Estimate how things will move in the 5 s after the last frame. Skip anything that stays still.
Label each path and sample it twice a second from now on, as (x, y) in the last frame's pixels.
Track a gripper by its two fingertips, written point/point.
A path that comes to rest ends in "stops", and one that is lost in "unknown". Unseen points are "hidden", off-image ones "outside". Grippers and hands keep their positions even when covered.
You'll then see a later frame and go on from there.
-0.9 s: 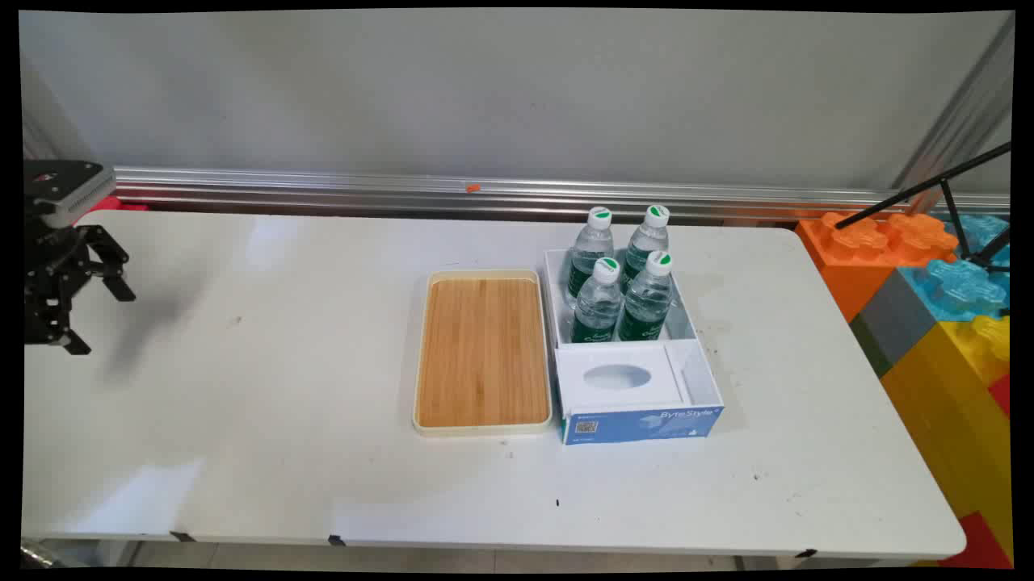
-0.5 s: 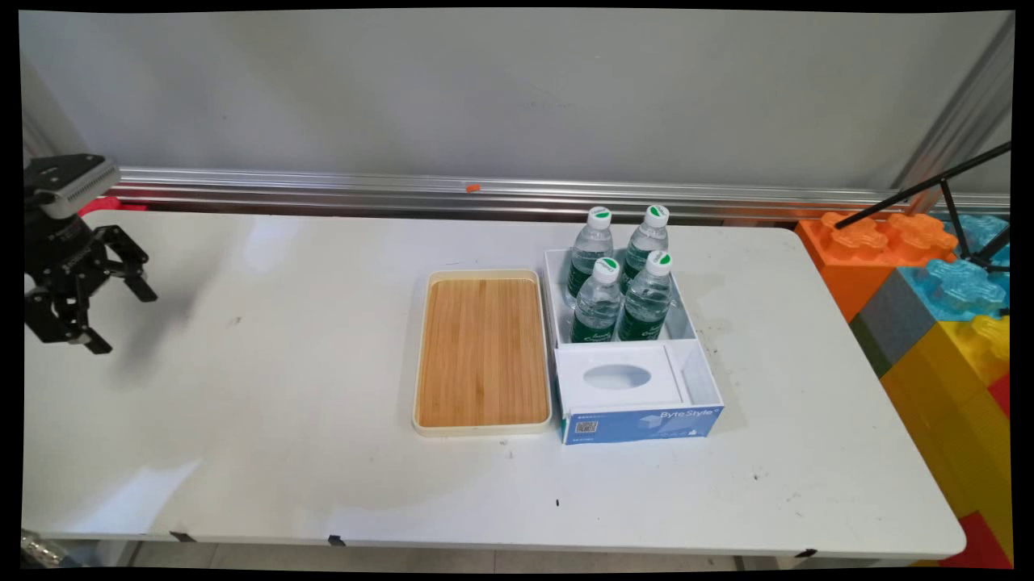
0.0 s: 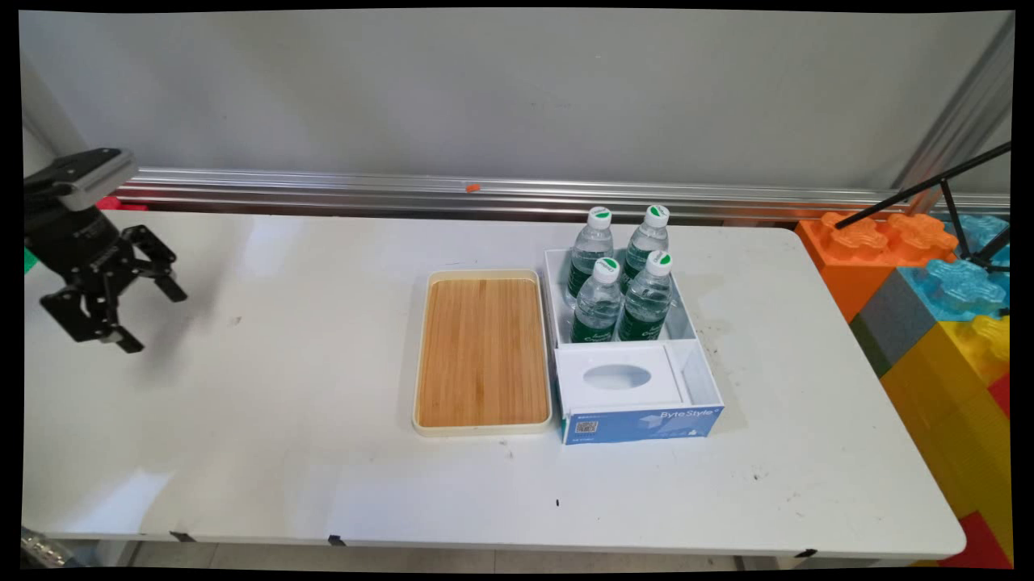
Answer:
water bottle with green label: (590, 260) (590, 260) (590, 260) (590, 260) (590, 260) (590, 258) (590, 257) (574, 248) (541, 229) (507, 210) (486, 222)
robot gripper: (139, 349)/(183, 297) (237, 330)/(266, 282) (362, 295)/(376, 248) (489, 258)/(488, 212) (549, 251)/(541, 208) (571, 259)/(563, 220) (593, 267)/(584, 232) (589, 262)/(582, 229) (556, 242)/(553, 208) (523, 221)/(524, 188) (501, 235)/(502, 202)

